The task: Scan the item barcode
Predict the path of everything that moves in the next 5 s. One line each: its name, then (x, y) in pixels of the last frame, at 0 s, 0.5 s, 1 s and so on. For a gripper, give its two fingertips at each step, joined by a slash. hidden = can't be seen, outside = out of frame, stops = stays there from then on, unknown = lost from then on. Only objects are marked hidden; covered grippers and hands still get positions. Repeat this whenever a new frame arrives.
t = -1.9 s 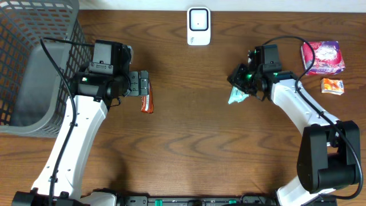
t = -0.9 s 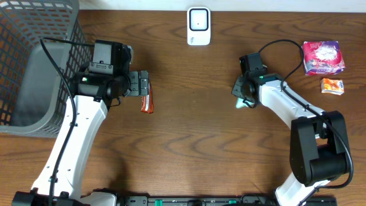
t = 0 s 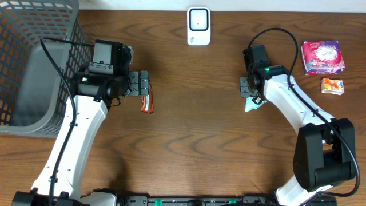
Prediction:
teal snack packet: (254, 97) (252, 97) (235, 57) (216, 19) (200, 14) (228, 29) (289, 52) (342, 73) (338, 78) stops
robot's right gripper: (248, 89)/(261, 88) (246, 100)/(258, 98) (230, 80)/(230, 80) (209, 23)/(210, 23) (198, 16)/(199, 17) (223, 28)/(224, 28) (331, 58)/(332, 59) (340, 67)/(345, 72) (329, 61)/(337, 73) (278, 42)/(299, 61) (216, 66)/(240, 75)

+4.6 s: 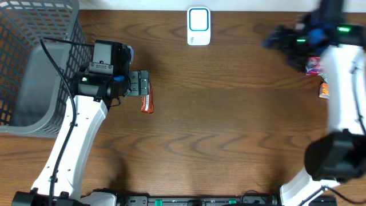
red candy bar: (146, 92) (146, 92) (146, 92) (146, 92) (146, 92) (146, 92) (146, 92) (147, 90) (150, 84) (153, 78) (159, 89)
robot's left gripper: (117, 80)/(146, 82) (117, 80)/(146, 82) (119, 70)/(148, 71) (130, 93)/(156, 91) (138, 99)/(156, 96) (138, 98)/(155, 96) (141, 92)/(152, 91) (144, 95)/(148, 95) (143, 86)/(144, 86) (147, 86)/(148, 86) (159, 95)/(169, 100)
robot's right gripper: (256, 45)/(278, 61) (220, 68)/(245, 77) (262, 70)/(288, 80) (265, 71)/(291, 81) stops

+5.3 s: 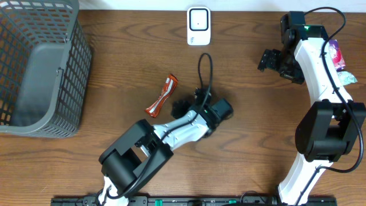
red candy bar: (162, 96) (162, 96) (162, 96) (162, 96) (162, 96) (162, 96) (168, 99) (190, 100) (197, 101) stops
robot's left gripper: (176, 103)/(186, 110) (158, 80)/(177, 86) (116, 82)/(142, 82) (104, 93)/(132, 84) (97, 107)/(123, 94) stops
robot's right gripper: (265, 71)/(291, 80) (265, 71)/(291, 80) (256, 71)/(281, 83) (206, 64)/(226, 72) (166, 73)/(185, 81) (158, 93)/(175, 101) (168, 102)/(168, 102) (192, 101)/(192, 101) (222, 105)/(226, 109) (205, 86)/(225, 87) (182, 109)/(197, 105)

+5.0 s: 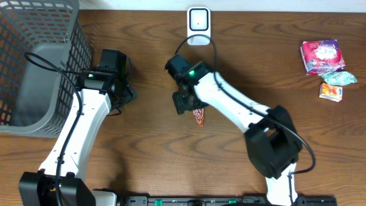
red candy bar: (198, 102) (198, 102) (198, 101) (208, 96) (224, 99) (230, 103) (230, 103) (226, 102) (207, 58) (197, 21) (236, 13)
robot's right gripper: (182, 109)/(197, 105) (186, 111)/(209, 103) (198, 105)/(199, 105) (206, 92)/(206, 92) (225, 102)/(227, 104) (234, 88)/(246, 88) (221, 106)/(240, 99) (225, 105)/(225, 105) (201, 42)/(201, 42) (197, 26)/(197, 26) (230, 21)/(230, 21)

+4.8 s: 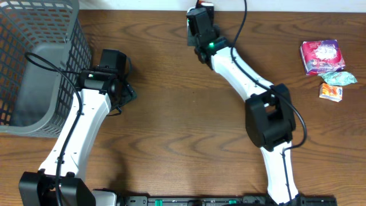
red candy bar: (201, 15) (288, 10) (300, 70) (304, 93) stops
robot's right gripper: (205, 27)/(205, 27) (295, 37)/(295, 37) (338, 58)/(344, 63) (324, 66)/(348, 85) (333, 72)/(363, 98) (301, 107)/(330, 129) (299, 115)/(328, 136) (299, 115)/(328, 136) (299, 115)/(328, 136) (299, 115)/(328, 136) (303, 115)/(332, 138)

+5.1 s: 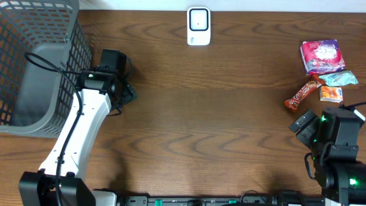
robot's right gripper: (304, 116)/(333, 139) (310, 119)/(338, 143) (315, 131)/(344, 156) (287, 112)/(317, 121) (275, 114)/(304, 118) (272, 113)/(300, 117) (270, 115)/(299, 119) (269, 116)/(300, 118) (267, 116)/(297, 117) stops

